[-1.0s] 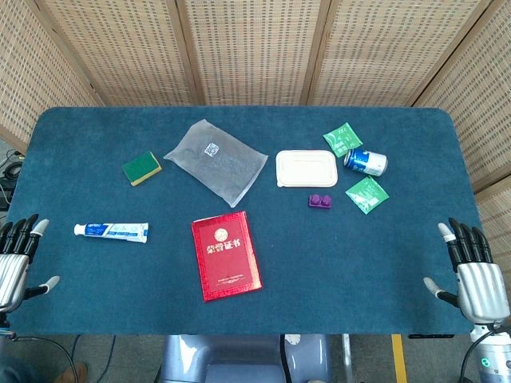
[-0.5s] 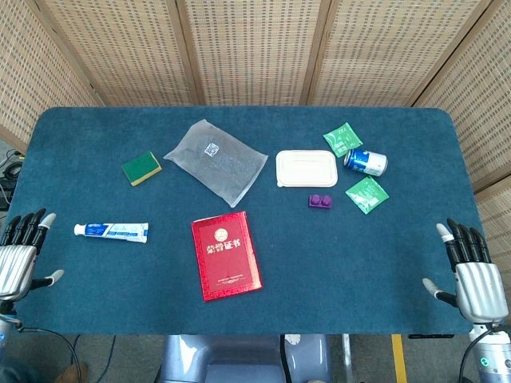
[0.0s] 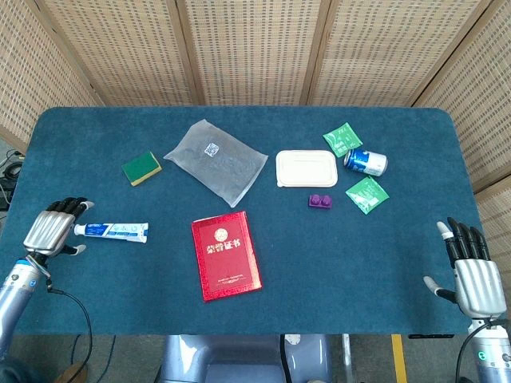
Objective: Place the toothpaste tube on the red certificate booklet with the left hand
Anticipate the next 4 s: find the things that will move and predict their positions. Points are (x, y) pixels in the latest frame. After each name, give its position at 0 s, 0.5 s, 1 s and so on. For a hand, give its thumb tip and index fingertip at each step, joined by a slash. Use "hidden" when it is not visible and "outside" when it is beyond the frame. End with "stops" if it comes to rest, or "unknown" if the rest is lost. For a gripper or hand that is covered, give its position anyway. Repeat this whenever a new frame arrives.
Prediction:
blue and white toothpaste tube: (112, 231) (112, 232) (117, 232) (138, 233) (180, 244) (209, 256) (223, 260) (224, 256) (224, 256)
left robot hand: (85, 247)/(93, 204) (100, 245)/(109, 216) (109, 239)/(113, 223) (126, 239)/(129, 225) (166, 250)/(172, 235) (197, 257)/(207, 246) (212, 255)/(221, 248) (216, 250)/(248, 223) (125, 222)/(131, 164)

